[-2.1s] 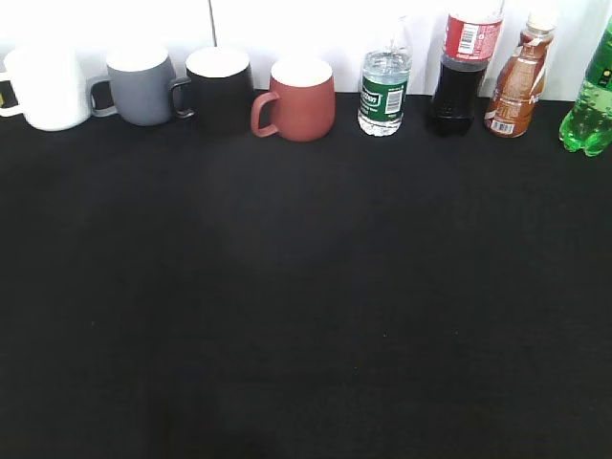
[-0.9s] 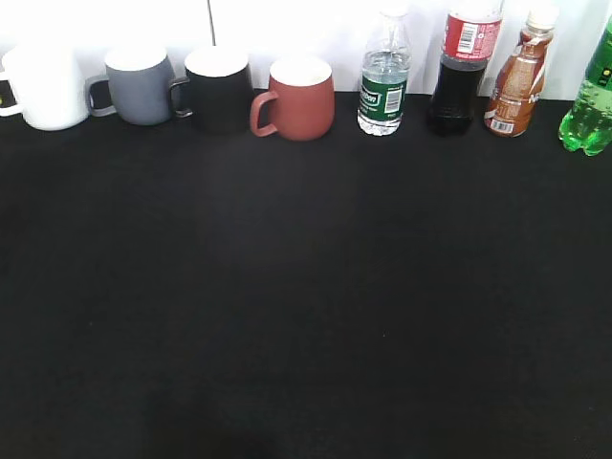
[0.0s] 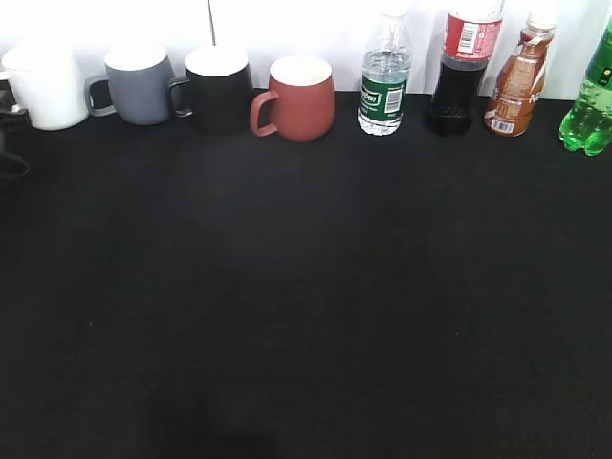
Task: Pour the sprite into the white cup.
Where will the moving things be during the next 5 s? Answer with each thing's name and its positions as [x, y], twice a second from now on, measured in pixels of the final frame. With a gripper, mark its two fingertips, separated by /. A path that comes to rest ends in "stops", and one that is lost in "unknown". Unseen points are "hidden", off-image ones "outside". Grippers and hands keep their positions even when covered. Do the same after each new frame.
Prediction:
white mug: [44, 87] [44, 87] [44, 87] [54, 74] [64, 61] [187, 136] [226, 157] [226, 157] [229, 161] [242, 179] [257, 204]
green Sprite bottle: [600, 84] [600, 84] [600, 84] [600, 84] [600, 84] [600, 84] [600, 84] [599, 83] [603, 89] [556, 103] [433, 98]
robot's left gripper: outside/[5, 99] outside/[9, 91] outside/[9, 90] [1, 84]/[7, 84] outside [187, 112]/[191, 114] [188, 110]/[192, 112] [188, 110]/[192, 111] [188, 110]/[192, 111] [218, 123]/[222, 125] [227, 145]/[230, 148]
robot's right gripper: outside outside outside outside outside outside [601, 109]/outside [574, 84]/outside [588, 91]/outside [444, 130]/[481, 103] [431, 127]/[447, 81]

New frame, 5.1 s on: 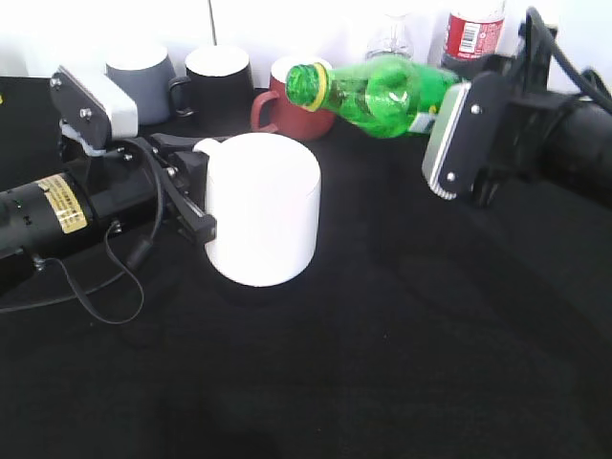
white mug: [259, 208] [259, 208] [259, 208] [259, 209] [259, 210] [247, 191] [201, 158] [16, 92] [30, 85] [46, 84] [46, 84]
green Sprite bottle: [413, 98] [398, 92] [394, 88] [394, 88] [394, 89] [424, 70] [459, 50] [462, 48] [465, 47] [468, 45] [537, 57]
robot's left gripper: [231, 149]/[235, 152] [230, 150]/[234, 152] [230, 150]/[234, 152] [230, 150]/[234, 152] [230, 150]/[234, 152] [230, 150]/[234, 153] [168, 107]/[173, 109] outside outside outside/[16, 71] outside
robot's right gripper: [431, 121]/[446, 75] [429, 90]/[435, 42] [430, 77]/[432, 30] [431, 76]/[433, 30] [431, 75]/[433, 30] [428, 72]/[437, 24] [409, 51]/[446, 43] [416, 46]/[452, 41] [419, 45]/[455, 40] [419, 44]/[456, 40] [479, 32]/[518, 31]

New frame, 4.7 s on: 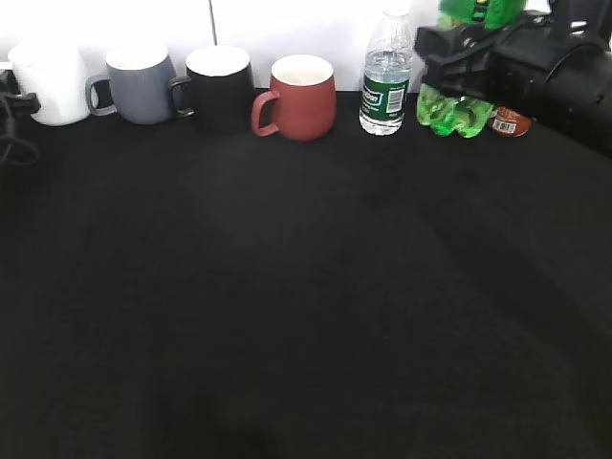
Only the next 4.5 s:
green Sprite bottle: [471, 44] [588, 67] [593, 71] [583, 69] stops
robot's left gripper: outside/[13, 77] [4, 56]/[32, 57] [97, 68]/[123, 73] [97, 68]/[123, 73] [83, 85]/[112, 89] outside outside outside outside outside
robot's right gripper: [424, 42]/[461, 39] outside [568, 81]/[600, 83] [560, 71]/[607, 72] [596, 73]/outside outside outside outside outside outside

